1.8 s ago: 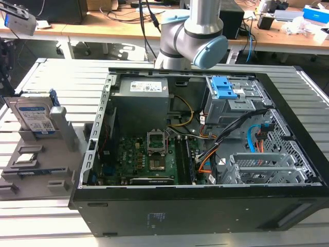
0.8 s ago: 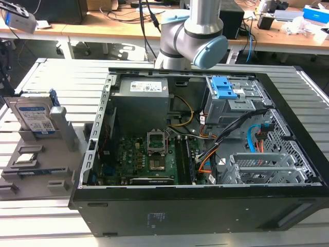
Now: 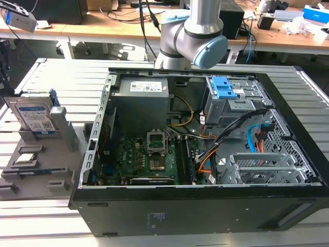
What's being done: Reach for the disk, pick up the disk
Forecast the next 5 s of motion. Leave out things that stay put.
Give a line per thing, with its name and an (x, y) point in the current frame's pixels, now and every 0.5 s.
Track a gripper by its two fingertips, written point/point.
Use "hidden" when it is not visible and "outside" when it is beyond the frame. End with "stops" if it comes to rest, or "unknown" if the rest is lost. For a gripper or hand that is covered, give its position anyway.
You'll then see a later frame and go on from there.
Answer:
gripper: (7, 93)/(7, 93) (7, 93)/(7, 93) (9, 89)/(4, 97) (12, 84)/(2, 98) (16, 79)/(7, 91) (17, 80)/(8, 93) (18, 82)/(9, 94) (19, 84)/(11, 97) (21, 88)/(13, 100) (22, 89)/(14, 101) (23, 90)/(15, 103)

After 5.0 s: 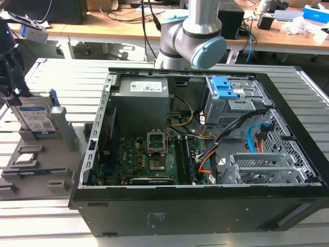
gripper: (23, 90)/(15, 103) (22, 92)/(14, 104) (23, 94)/(15, 106) (24, 97)/(17, 110) (25, 98)/(18, 111) (25, 98)/(18, 111) (24, 101)/(19, 109) stops

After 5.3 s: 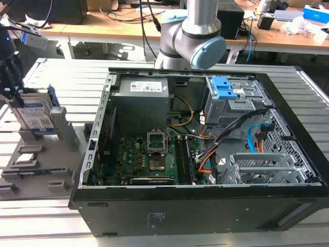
hard disk in blue caddy: (34, 112) (33, 109) (31, 105) (30, 103) (29, 100) (28, 97) (27, 94) (25, 91) (24, 88) (23, 84) (21, 81)
gripper: (22, 98)/(17, 105) (20, 94)/(15, 102) (18, 90)/(13, 98) (16, 87)/(11, 95) (14, 84)/(9, 91) (12, 80)/(7, 88) (10, 77)/(5, 84) (8, 73)/(3, 81) (6, 70)/(0, 77) (4, 66)/outside (2, 61)/outside

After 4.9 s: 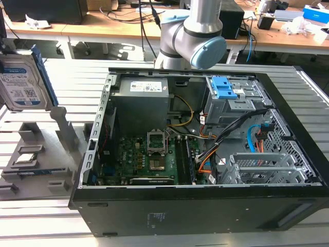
hard disk in blue caddy: (22, 81) (20, 77) (18, 73) (16, 69) (14, 64) (12, 59) (10, 53) (7, 46) (5, 39) (4, 33) (2, 26)
gripper: (2, 62)/outside (0, 59)/outside outside outside outside outside outside outside outside outside outside

